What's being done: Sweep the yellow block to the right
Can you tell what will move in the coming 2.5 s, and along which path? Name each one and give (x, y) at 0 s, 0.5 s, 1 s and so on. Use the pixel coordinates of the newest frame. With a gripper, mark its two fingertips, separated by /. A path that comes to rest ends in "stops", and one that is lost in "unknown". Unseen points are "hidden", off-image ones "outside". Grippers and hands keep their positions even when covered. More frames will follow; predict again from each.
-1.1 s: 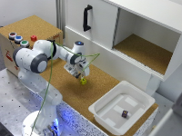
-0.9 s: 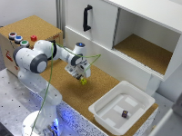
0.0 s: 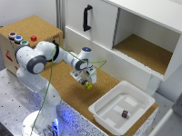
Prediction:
yellow block: (89, 86) (91, 88) (94, 91) (95, 92) (96, 94) (98, 95)
gripper: (88, 81)/(88, 81) (90, 83)/(90, 83) (92, 86)/(92, 86) (95, 88)/(95, 88) (97, 90)/(97, 90) (98, 87)/(98, 87)

